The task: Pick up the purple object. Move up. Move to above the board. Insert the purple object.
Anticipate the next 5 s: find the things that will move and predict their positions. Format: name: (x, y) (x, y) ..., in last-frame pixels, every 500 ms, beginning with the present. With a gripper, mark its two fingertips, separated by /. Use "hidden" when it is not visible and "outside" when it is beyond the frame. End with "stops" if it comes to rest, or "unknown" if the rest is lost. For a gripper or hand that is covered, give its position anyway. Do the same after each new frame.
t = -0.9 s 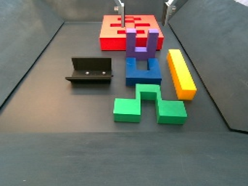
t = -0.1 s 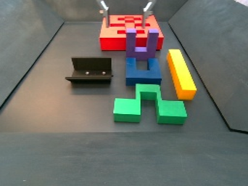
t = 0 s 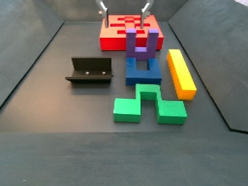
purple U-shaped block: (142, 45) (142, 45) (142, 45) (142, 45) (142, 45) (142, 45) (140, 44) (141, 43) (142, 41) (141, 40) hidden
gripper: (107, 25)/(139, 27) (115, 20)/(143, 21) (117, 26)/(143, 26) (118, 29)/(143, 29) (116, 30)/(142, 30) (114, 36)/(139, 35) (120, 39)/(135, 39) (124, 37)/(135, 36) (124, 36)/(135, 35) (124, 35)/(135, 34) (124, 20)/(136, 20)

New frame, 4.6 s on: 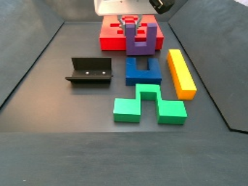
purple U-shaped block: (141, 40) hidden hidden hidden hidden hidden (129, 0) (129, 1) (128, 2) (128, 4) (129, 7)
gripper: (123, 34)/(134, 34) (124, 14)/(135, 14) outside outside outside outside outside outside outside outside outside

